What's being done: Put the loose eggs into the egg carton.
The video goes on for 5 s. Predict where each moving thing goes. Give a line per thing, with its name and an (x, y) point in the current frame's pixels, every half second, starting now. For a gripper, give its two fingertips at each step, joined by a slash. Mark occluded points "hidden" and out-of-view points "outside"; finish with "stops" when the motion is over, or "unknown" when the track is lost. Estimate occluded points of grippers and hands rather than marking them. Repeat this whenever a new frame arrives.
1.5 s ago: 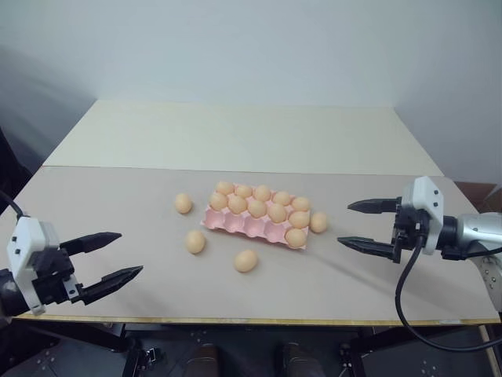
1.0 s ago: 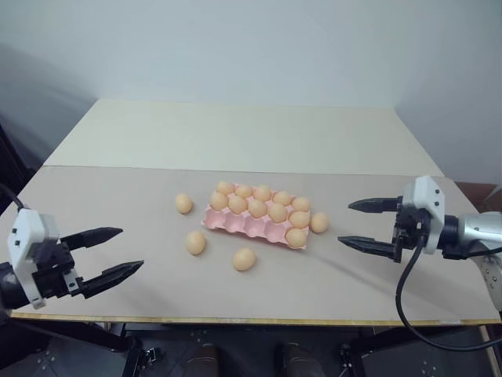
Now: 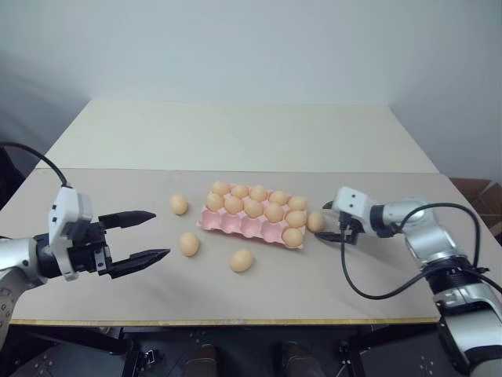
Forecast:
brown egg: (315, 222) (308, 210) (300, 198) (272, 221) (265, 230) stops
brown egg: (241, 261) (239, 260) (237, 260) (238, 260) (237, 260) (235, 260) (235, 260) (233, 261) (232, 257) (238, 241) (245, 225)
left gripper: (156, 215)/(170, 251) (151, 214)/(166, 249) (147, 213)/(162, 247) (147, 216)/(162, 251) (144, 217)/(157, 253) (122, 226)/(136, 262) (141, 227)/(155, 264) (142, 228)/(155, 265) (141, 228)/(154, 266) (138, 225)/(152, 262) (135, 222)/(150, 258)
right gripper: (322, 207)/(315, 234) (312, 198)/(305, 223) (302, 188)/(296, 211) (278, 201)/(272, 231) (311, 197)/(304, 232) (345, 218)/(342, 258) (267, 221)/(269, 260) (240, 240)/(243, 268) (229, 244)/(229, 266) (260, 214)/(255, 243) (290, 185)/(281, 220)

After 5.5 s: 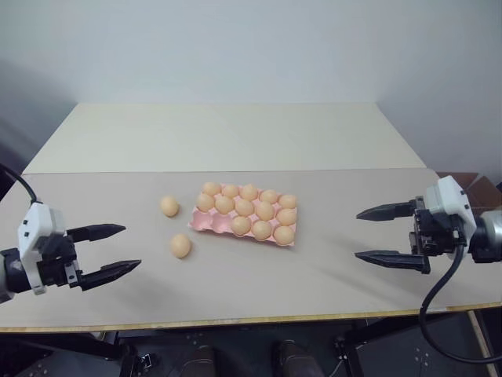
brown egg: (180, 246) (184, 244) (185, 243) (169, 234) (219, 204) (221, 219) (224, 221) stops
brown egg: (169, 207) (173, 205) (175, 205) (175, 205) hidden (172, 206) (173, 205) (177, 204) (176, 203) (171, 197) (167, 191)
left gripper: (126, 228)/(142, 261) (143, 228)/(159, 258) (187, 225)/(206, 247) (180, 225)/(190, 239) (229, 195)/(238, 211) (197, 183)/(212, 210) (123, 205)/(144, 235) (117, 206)/(142, 231) (163, 179)/(187, 190) (169, 181)/(187, 190) (175, 183)/(186, 191)
right gripper: (356, 217)/(355, 254) (351, 209)/(349, 247) (347, 212)/(344, 252) (350, 210)/(346, 251) (348, 206)/(342, 245) (350, 205)/(343, 246) (346, 206)/(339, 244) (347, 206)/(341, 245) (346, 199)/(338, 238) stops

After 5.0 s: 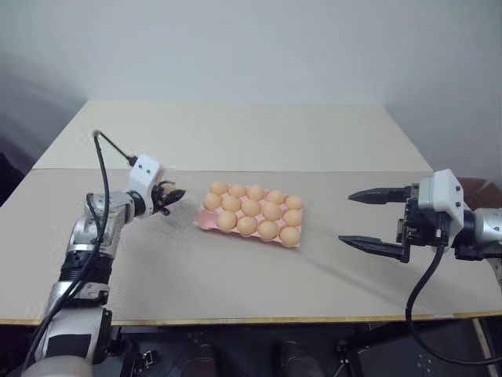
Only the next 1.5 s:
brown egg: (167, 191) (185, 197) (195, 210) (203, 218)
left gripper: (175, 183)/(186, 191) (168, 180)/(181, 196) (146, 183)/(163, 210) (119, 190)/(137, 223)

